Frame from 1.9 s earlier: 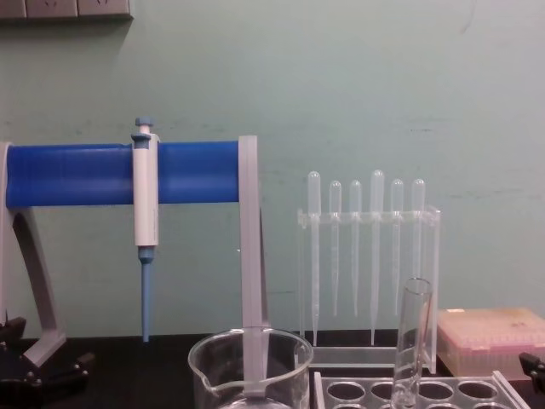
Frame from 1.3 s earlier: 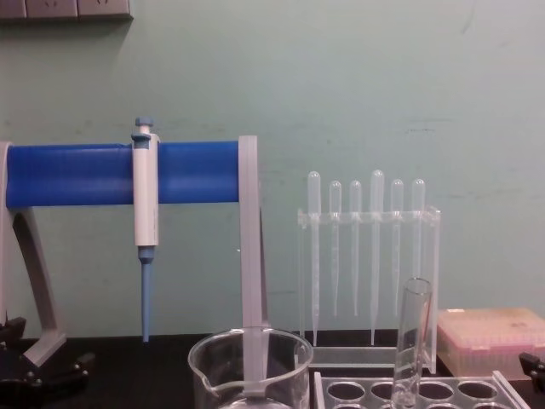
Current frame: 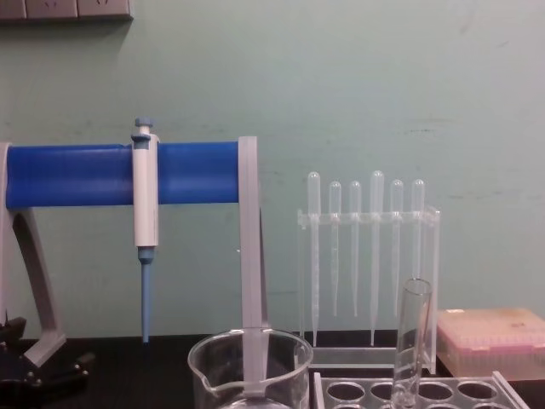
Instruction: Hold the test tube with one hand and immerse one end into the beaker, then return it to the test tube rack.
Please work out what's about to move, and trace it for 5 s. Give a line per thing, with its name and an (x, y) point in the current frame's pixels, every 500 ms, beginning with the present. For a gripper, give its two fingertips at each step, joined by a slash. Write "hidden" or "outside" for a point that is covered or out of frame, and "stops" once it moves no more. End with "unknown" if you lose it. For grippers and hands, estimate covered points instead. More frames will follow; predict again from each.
glass test tube: (407, 375) (407, 375) (407, 375) (407, 375) (407, 375) (406, 375) (406, 375) (410, 347) (415, 257) (417, 219) (417, 221)
robot's right gripper: outside (527, 379)/outside (428, 377)/(481, 323) (374, 365)/(433, 315) (379, 363)/(432, 318) (394, 350)/(420, 327) (403, 345)/(417, 333) (412, 308)/(424, 298) (415, 205)/(426, 197) (418, 166)/(428, 161) (417, 168)/(428, 163)

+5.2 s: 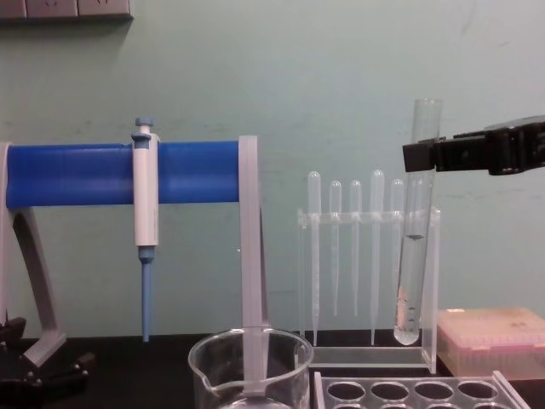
glass test tube: (417, 222) (417, 221) (417, 221) (417, 221) (417, 221) (417, 221) (417, 221) (417, 221) (417, 221) (417, 221) (406, 216)

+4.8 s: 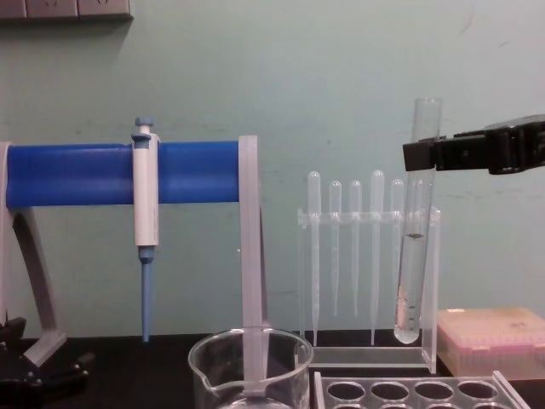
glass test tube: (417, 221) (389, 208) (361, 196) (332, 183) (278, 228) (256, 273) (256, 316) (257, 344) (257, 352) stops
robot's right gripper: (418, 167)/(428, 162) (418, 167)/(428, 162) (417, 167)/(427, 162) (333, 128)/(344, 124) (258, 168)/(270, 164) (250, 227)/(263, 220) (248, 283)/(260, 274) (251, 309)/(263, 299) (252, 317)/(264, 307) stops

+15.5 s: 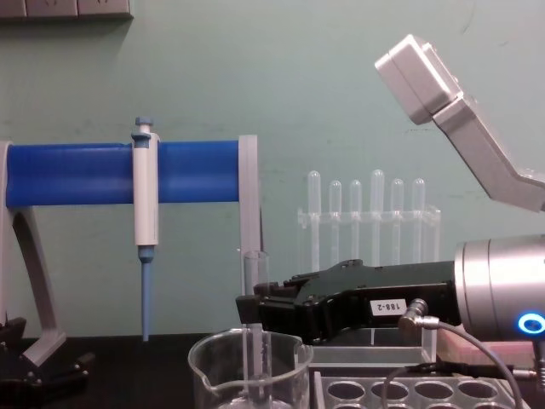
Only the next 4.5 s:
glass test tube: (257, 352) (257, 352) (258, 328) (276, 248) (342, 196) (413, 245) (415, 284) (406, 307) (401, 331) (399, 355)
robot's right gripper: (252, 316)/(264, 306) (252, 316)/(264, 306) (254, 301)/(266, 292) (262, 187)/(274, 181) (347, 115)/(358, 110) (419, 201)/(429, 194) (414, 236)/(424, 228) (402, 257)/(412, 249) (391, 294)/(401, 285) (395, 321)/(405, 312)

